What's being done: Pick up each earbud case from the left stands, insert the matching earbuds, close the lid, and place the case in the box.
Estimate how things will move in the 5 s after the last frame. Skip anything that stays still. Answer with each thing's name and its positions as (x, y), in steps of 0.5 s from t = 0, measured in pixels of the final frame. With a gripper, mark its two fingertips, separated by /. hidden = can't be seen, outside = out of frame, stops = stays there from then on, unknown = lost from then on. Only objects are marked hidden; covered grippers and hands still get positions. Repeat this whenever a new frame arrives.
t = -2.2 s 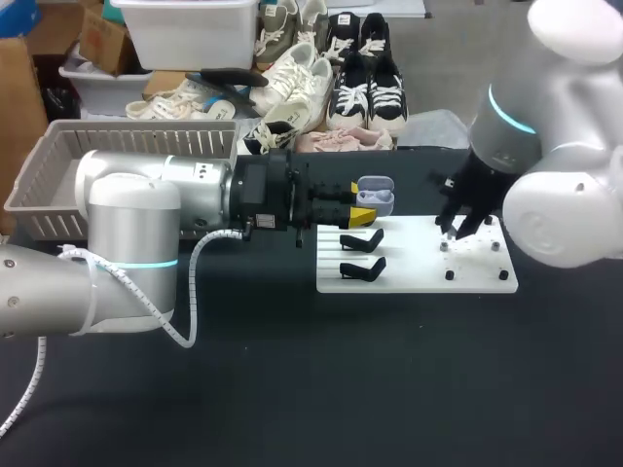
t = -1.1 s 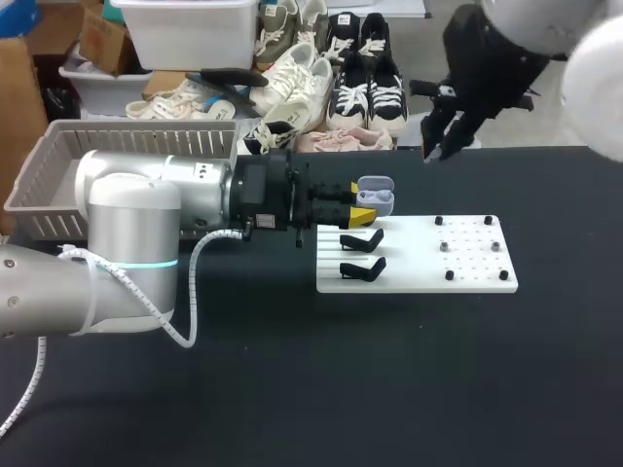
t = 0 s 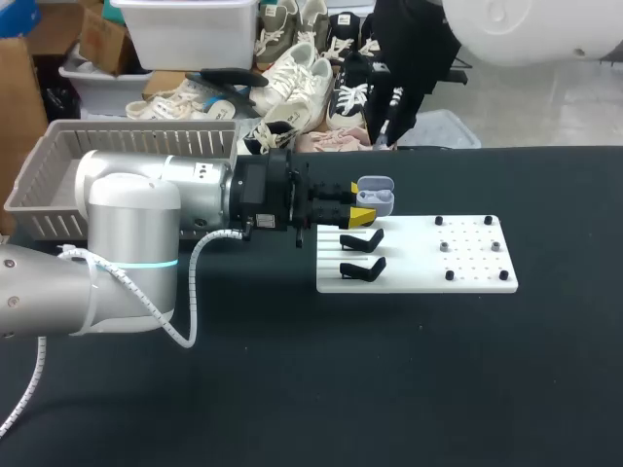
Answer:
lavender earbud: (380, 143) (370, 151) (372, 163) (368, 168) (368, 184) (370, 184) (369, 189) (369, 192) stops
robot's right gripper: (375, 143)/(386, 143) (356, 146)/(365, 143) (364, 160)/(373, 157) (362, 168)/(371, 165) (361, 183)/(369, 179) (363, 183)/(372, 180) (363, 187)/(371, 184) (363, 191)/(371, 187) (361, 192)/(370, 188) (362, 196)/(371, 193) (351, 192)/(377, 181)

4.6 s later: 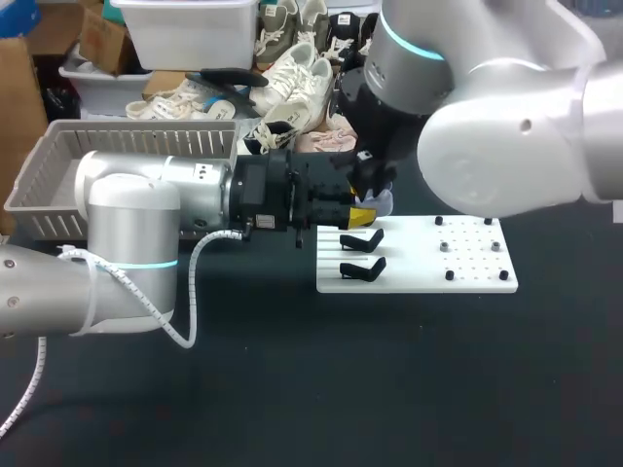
lavender earbud case: (374, 197) (375, 197) (375, 197) (376, 197) (376, 197) (376, 198) (375, 199) (375, 200) (296, 157) (223, 123) (180, 137)
robot's left gripper: (373, 199)/(373, 213) (373, 198)/(373, 212) (373, 198)/(373, 212) (373, 198)/(373, 212) (373, 198)/(373, 212) (373, 198)/(373, 212) (373, 198)/(373, 212) (373, 198)/(373, 212) (318, 158)/(321, 171) (211, 119)/(216, 131) (167, 133)/(177, 143)
robot's right gripper: (362, 196)/(370, 192) (351, 189)/(377, 178) (372, 153)/(431, 144) (385, 166)/(442, 154) (381, 175)/(439, 164) (387, 160)/(446, 149) (378, 173)/(436, 161) (382, 147)/(442, 137) (400, 128)/(462, 118) (403, 135)/(463, 125) (403, 135)/(463, 125)

